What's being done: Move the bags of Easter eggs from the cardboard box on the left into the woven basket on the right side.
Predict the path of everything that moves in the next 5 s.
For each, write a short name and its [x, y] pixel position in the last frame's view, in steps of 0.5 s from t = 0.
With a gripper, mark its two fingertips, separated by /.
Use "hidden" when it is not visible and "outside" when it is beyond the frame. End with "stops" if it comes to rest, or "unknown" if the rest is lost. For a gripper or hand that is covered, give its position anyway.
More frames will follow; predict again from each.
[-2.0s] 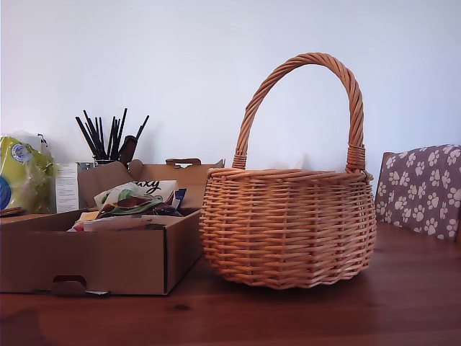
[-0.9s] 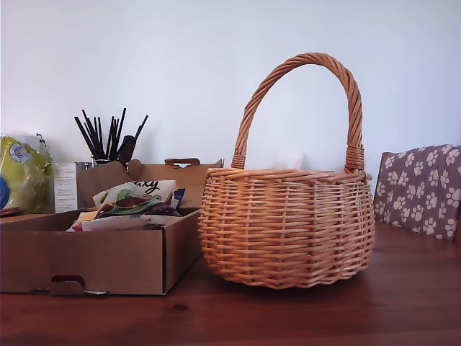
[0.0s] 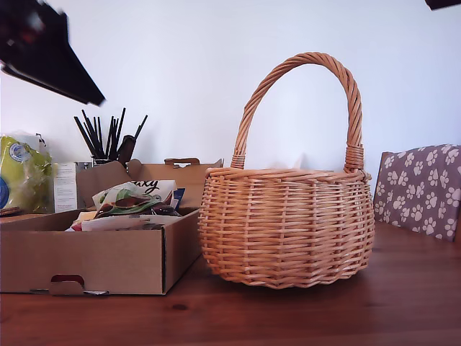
white and green Galaxy egg bag: [127, 207] [127, 207] [125, 208] [125, 209] [130, 203] [130, 205] [130, 205] [129, 205] [128, 209] [126, 202] [120, 170]
red and yellow egg bag: [112, 226] [112, 226] [112, 226] [112, 226] [112, 226] [112, 226] [112, 226] [112, 226] [111, 226] [109, 223] [106, 202]
white and green Galaxy egg bag: [133, 215] [133, 215] [132, 216] [130, 217] [133, 212] [133, 214] [133, 214] [133, 215] [132, 220] [131, 227] [128, 228]
left gripper: [97, 104]/[103, 100] [130, 171]/[136, 168] [127, 207]/[133, 204] [125, 207]/[130, 205] [127, 166]/[133, 163] [120, 136]/[130, 135] [113, 134]/[131, 138] [126, 173]/[146, 178] [134, 215]/[143, 215] [128, 213]/[135, 212] [122, 178]/[128, 175]
right gripper: [431, 9]/[426, 2] [416, 11]/[411, 3] stops

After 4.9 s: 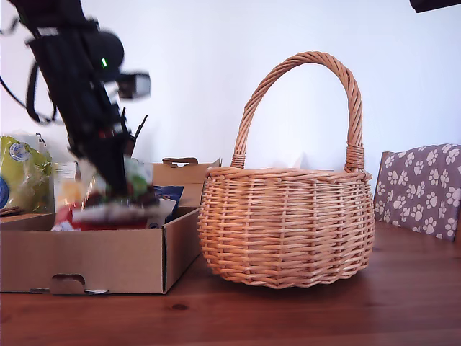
white and green Galaxy egg bag: [118, 187] [129, 99] [148, 56] [218, 26] [261, 43] [272, 97] [278, 165] [282, 201] stops
red and yellow egg bag: [103, 216] [118, 148] [132, 110] [201, 94] [241, 108] [244, 142] [249, 183] [257, 202] stops
left gripper: [120, 196]/[126, 194] [130, 103]/[135, 101] [148, 59]/[154, 55] [217, 28]/[223, 25] [259, 43]/[264, 39] [271, 96]/[276, 92] [265, 132]/[282, 127] [241, 118]/[262, 112] [194, 112]/[200, 110] [94, 130]/[99, 128] [85, 172]/[110, 172]
right gripper: [416, 12]/[411, 4] [416, 12]/[411, 4] [416, 12]/[411, 4] [416, 12]/[411, 4] [416, 13]/[411, 5] [417, 15]/[412, 6] [418, 16]/[412, 7] [418, 16]/[413, 8] [418, 17]/[413, 8] [357, 27]/[351, 16] [325, 41]/[318, 30]

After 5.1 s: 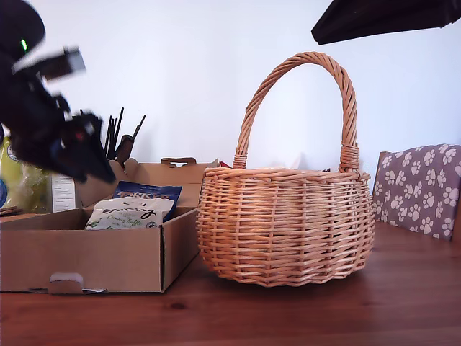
white and green Galaxy egg bag: [127, 228] [126, 230] [120, 231] [112, 232] [97, 192] [166, 101] [246, 103] [292, 150] [301, 173] [297, 193] [297, 193]
left gripper: [84, 180]/[112, 181] [95, 226]/[126, 228] [97, 237]/[120, 238] [96, 239]/[110, 238] [91, 196]/[99, 194] [157, 104]/[164, 100] [233, 106]/[241, 101] [272, 151]/[280, 146] [268, 152]/[290, 144] [206, 115]/[245, 108] [129, 99]/[160, 104]
right gripper: [318, 44]/[312, 33] [314, 36]/[308, 25] [313, 35]/[307, 24] [313, 35]/[307, 24] [313, 35]/[307, 24] [367, 57]/[360, 48] [402, 43]/[394, 34] [414, 42]/[406, 33] stops

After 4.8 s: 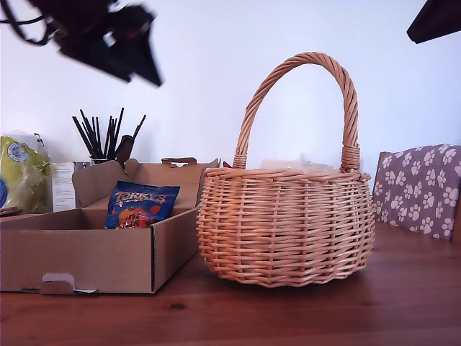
blue Terry's egg bag: [138, 217] [138, 217] [138, 217] [138, 217] [138, 217] [138, 218] [137, 217] [136, 205] [137, 188] [182, 148] [247, 124]
left gripper: [130, 80]/[160, 84] [127, 128]/[160, 132] [124, 177]/[160, 181] [116, 213]/[156, 216] [110, 212]/[155, 210] [115, 227]/[158, 222] [121, 235]/[149, 231] [127, 220]/[145, 216] [132, 198]/[143, 194] [179, 152]/[188, 147] [243, 128]/[251, 123]
right gripper: [415, 43]/[407, 33] [415, 42]/[407, 32] [414, 41]/[406, 32] [414, 41]/[406, 31] [412, 38]/[404, 28] [409, 34]/[401, 24] [410, 36]/[402, 26] stops

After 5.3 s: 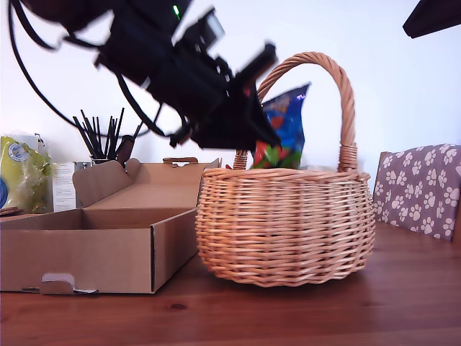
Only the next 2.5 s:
blue Terry's egg bag: [278, 138] [284, 143] [277, 154] [255, 187] stops
left gripper: [271, 149]/[279, 143] [262, 164]/[287, 157] [233, 110]/[256, 94] [158, 67]/[164, 63] [40, 84]/[45, 80] outside

